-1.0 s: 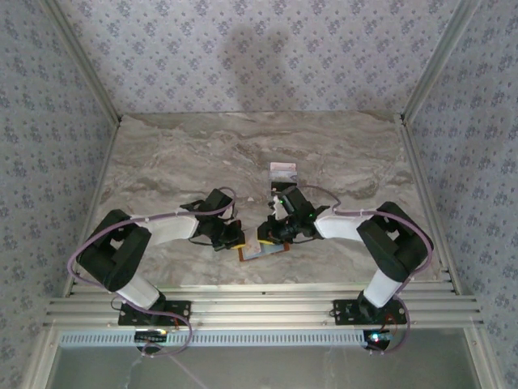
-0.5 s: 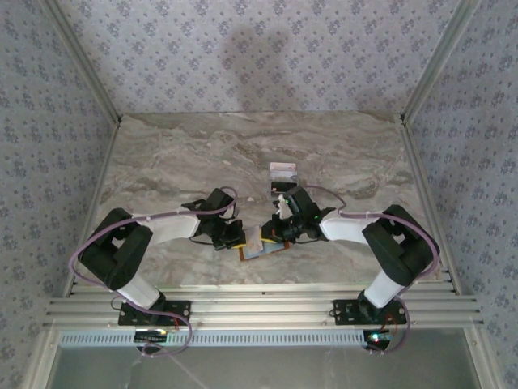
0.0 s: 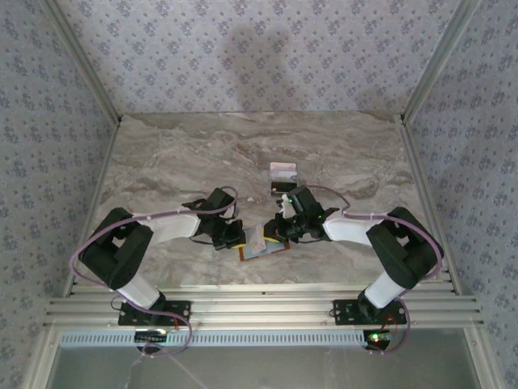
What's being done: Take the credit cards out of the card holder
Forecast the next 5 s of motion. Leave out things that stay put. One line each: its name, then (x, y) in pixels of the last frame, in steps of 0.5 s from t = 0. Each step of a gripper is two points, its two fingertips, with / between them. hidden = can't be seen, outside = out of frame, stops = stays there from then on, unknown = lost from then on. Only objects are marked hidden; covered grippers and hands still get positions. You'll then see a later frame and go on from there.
pale pink credit card: (257, 239) (257, 239) (265, 238) (275, 234) (282, 223) (288, 216) hidden hidden hidden hidden hidden
robot's left gripper: (244, 245)/(244, 245) (244, 245)/(244, 245) (242, 245)/(242, 245) (237, 245)/(238, 245) (237, 237)/(239, 236) (230, 235)/(233, 234) (225, 233)/(229, 232) (222, 232)/(226, 231) (220, 234)/(223, 233) (217, 237)/(220, 236) (216, 238)/(219, 237)
robot's right gripper: (263, 235)/(264, 236) (262, 237)/(263, 238) (272, 236)/(272, 236) (280, 232)/(280, 232) (286, 223)/(287, 223) (295, 213)/(295, 213) (300, 195)/(300, 195) (298, 168)/(298, 168) (289, 159)/(289, 158) (287, 166)/(287, 166) (285, 167)/(286, 161)

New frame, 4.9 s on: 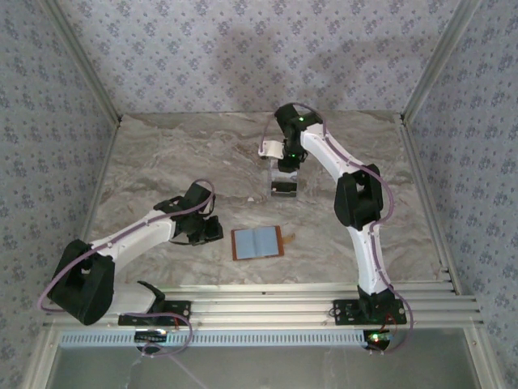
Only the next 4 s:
robot's left gripper: (216, 238)/(219, 237) (215, 237)/(219, 236) (214, 238)/(218, 237) (214, 238)/(217, 237) (213, 237)/(217, 236) (213, 237)/(216, 236) (213, 237)/(216, 236) (182, 226)/(209, 219) (140, 203)/(170, 198)
robot's right gripper: (285, 169)/(286, 164) (286, 162)/(287, 149) (285, 174)/(286, 156) (285, 173)/(286, 156) (285, 166)/(286, 148) (283, 165)/(285, 147) (282, 164)/(284, 146) (295, 164)/(309, 139) (331, 193)/(357, 182)

